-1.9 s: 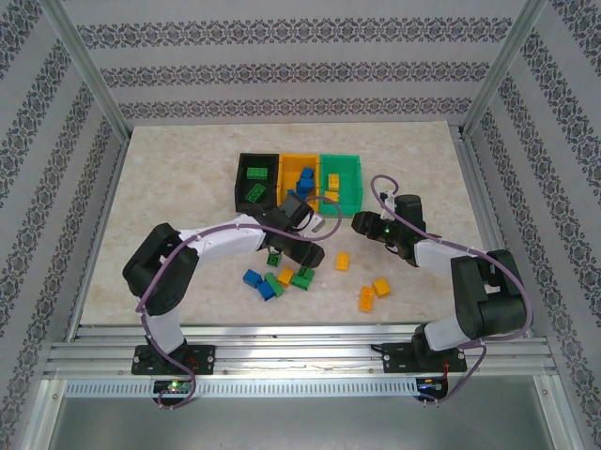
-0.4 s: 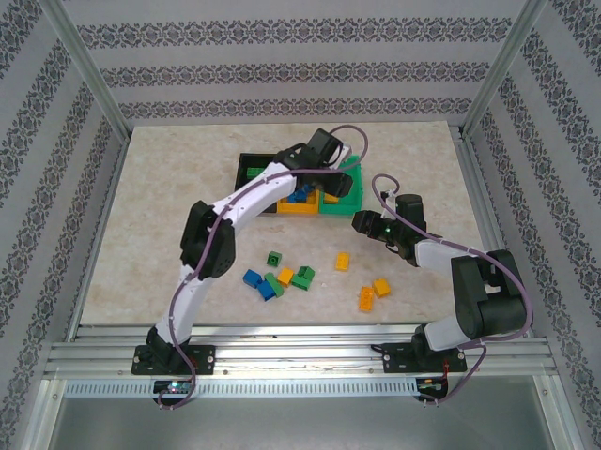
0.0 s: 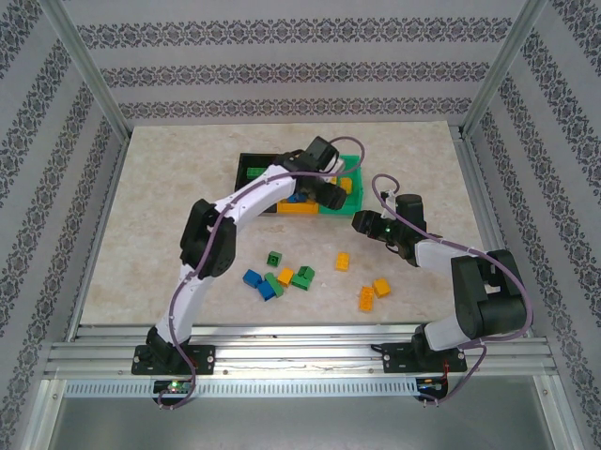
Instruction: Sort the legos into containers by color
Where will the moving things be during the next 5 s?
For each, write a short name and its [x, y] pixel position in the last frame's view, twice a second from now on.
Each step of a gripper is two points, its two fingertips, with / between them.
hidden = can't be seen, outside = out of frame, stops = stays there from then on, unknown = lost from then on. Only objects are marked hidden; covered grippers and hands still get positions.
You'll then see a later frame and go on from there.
small yellow brick: [343, 262] [343, 262] hidden hidden hidden [339, 256] hidden hidden hidden hidden [345, 191]
robot's left gripper: [318, 193]/[337, 201] [319, 224]/[336, 235] [332, 252]/[348, 265] [337, 259]/[349, 270] [333, 249]/[342, 257] [327, 190]/[343, 197] [328, 240]/[343, 251] [331, 255]/[339, 261] [330, 246]/[336, 251] [332, 159]/[344, 165] [320, 188]/[335, 194]

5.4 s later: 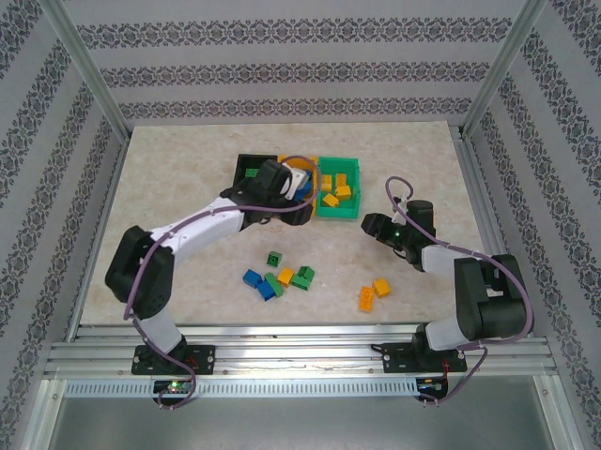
small yellow brick: [381, 288] [381, 288] [381, 288] [381, 288] hidden hidden [329, 190] stops
long yellow brick: [366, 299] [366, 299] [366, 299] [365, 299] [364, 300] [364, 300] [364, 300] [364, 300] [364, 300] [358, 299] [339, 230]
robot's left gripper: [291, 203]/[307, 210] [252, 229]/[268, 234] [232, 232]/[248, 234] stops
robot's right gripper: [363, 220]/[373, 226] [377, 247]/[389, 253] [376, 282]/[391, 288] [366, 282]/[382, 287] [357, 266]/[366, 269] [321, 185]/[331, 187] [325, 191]/[340, 193] [343, 268]/[359, 266] [360, 299]/[377, 295] [350, 300]/[358, 298] [332, 237]/[339, 237]

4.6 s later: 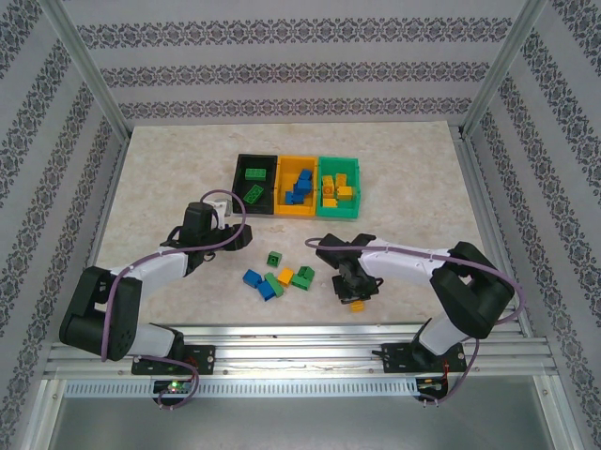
long yellow brick: [356, 299] [335, 213] hidden hidden [342, 178] [342, 178] [342, 178] hidden hidden hidden hidden
small yellow brick: [285, 277] [285, 277] [285, 277] hidden hidden hidden hidden hidden hidden [288, 182] [288, 182]
robot's left gripper: [234, 231]/[249, 231] [235, 231]/[250, 230] [233, 231]/[249, 230] [227, 231]/[242, 229] [221, 231]/[235, 227] [223, 230]/[236, 226] [225, 231]/[238, 226] [226, 231]/[239, 227] [226, 231]/[238, 226] [228, 229]/[240, 225] [228, 233]/[242, 230]
robot's right gripper: [350, 299]/[356, 298] [332, 215]/[338, 215] [317, 193]/[332, 191] [281, 265]/[293, 256] [280, 280]/[292, 270] [278, 288]/[291, 277] [280, 280]/[287, 274] [286, 187]/[296, 184] [284, 193]/[299, 189] [317, 215]/[333, 212] [314, 206]/[329, 203]

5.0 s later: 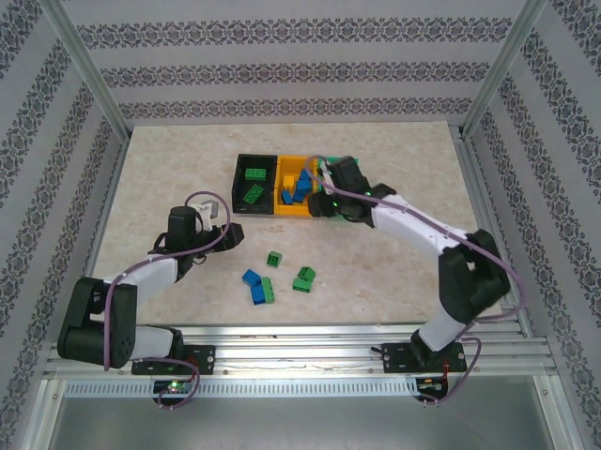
robot's left gripper: [228, 233]/[242, 230] [226, 230]/[241, 229] [224, 230]/[240, 228] [224, 230]/[240, 228] [224, 229]/[240, 228] [219, 214]/[237, 209] [231, 191]/[244, 184] [237, 193]/[249, 187] [237, 195]/[249, 189] stops
robot's right gripper: [313, 205]/[328, 202] [281, 177]/[293, 171] [289, 182]/[298, 172] [285, 188]/[295, 173] [285, 186]/[292, 176] [286, 188]/[293, 179] [287, 195]/[294, 185] [288, 199]/[298, 186] [291, 197]/[301, 183] [290, 194]/[301, 181] [290, 197]/[299, 187]

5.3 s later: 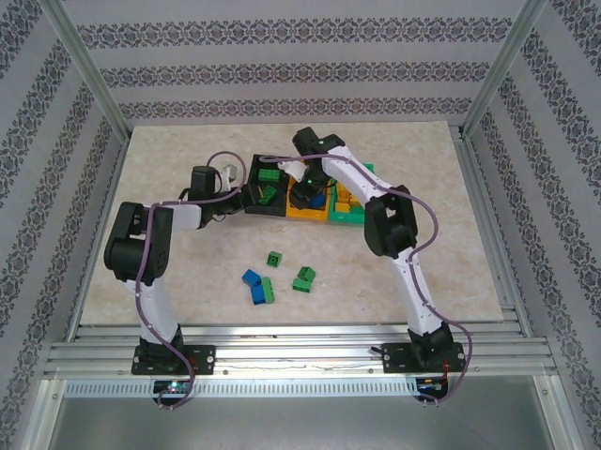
black bin: [269, 186] [282, 198] [280, 196] stops
yellow bin: [309, 190] [324, 201] [322, 199] [321, 198] stops
green bin: [352, 194] [367, 203] [365, 201] [364, 200] [362, 200] [359, 200] [359, 197] stops
small yellow brick: [357, 200] [372, 207] [371, 206] [370, 205] [368, 205] [366, 206] [365, 203] [365, 199] [365, 198] hidden hidden
small yellow brick: [343, 191] [358, 201] [356, 198] [355, 197] [354, 198] [352, 198] [352, 196] stops
robot's left gripper: [249, 199]/[261, 194] [263, 213]/[275, 209] [261, 211]/[275, 207] [260, 210]/[273, 206] [258, 210]/[271, 206] [253, 208]/[267, 204] [254, 210]/[268, 205] [255, 211]/[269, 206] stops
robot's right gripper: [298, 206]/[308, 195] [312, 217]/[324, 207] [309, 207]/[322, 197] [310, 212]/[325, 201] [306, 214]/[322, 205] [304, 211]/[315, 206] [304, 207]/[315, 200] [306, 206]/[315, 194] [306, 205]/[310, 189] [305, 211]/[309, 198] [312, 204]/[318, 195]

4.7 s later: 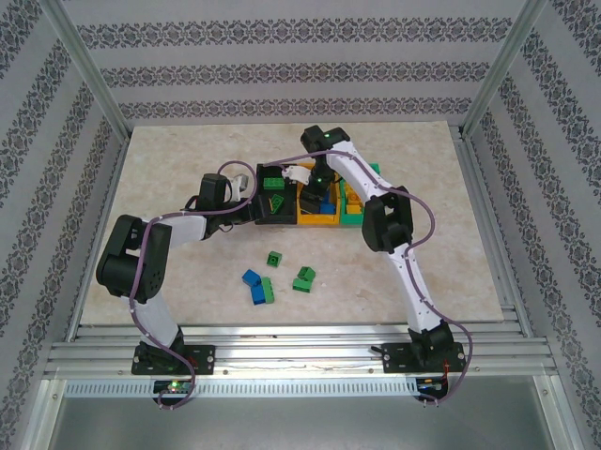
blue brick: [252, 278] [252, 278] [252, 278] [252, 278] [252, 278] [252, 278] hidden hidden [251, 278] [261, 254] [293, 210]
robot's left gripper: [258, 211]/[271, 206] [259, 209]/[272, 205] [259, 209]/[272, 205] [259, 207]/[272, 203] [253, 197]/[268, 195] [243, 215]/[259, 214] [241, 263]/[258, 262] [233, 282]/[255, 281] [243, 277]/[263, 277] [251, 255]/[263, 255] [291, 190]/[303, 191]
robot's right gripper: [307, 210]/[312, 199] [311, 205]/[318, 195] [310, 203]/[313, 198] [312, 192]/[316, 187] [356, 179]/[362, 177] [348, 186]/[363, 183] [337, 222]/[353, 216] [334, 223]/[349, 216] [333, 224]/[349, 217] [333, 224]/[349, 218] [354, 217]/[372, 214]

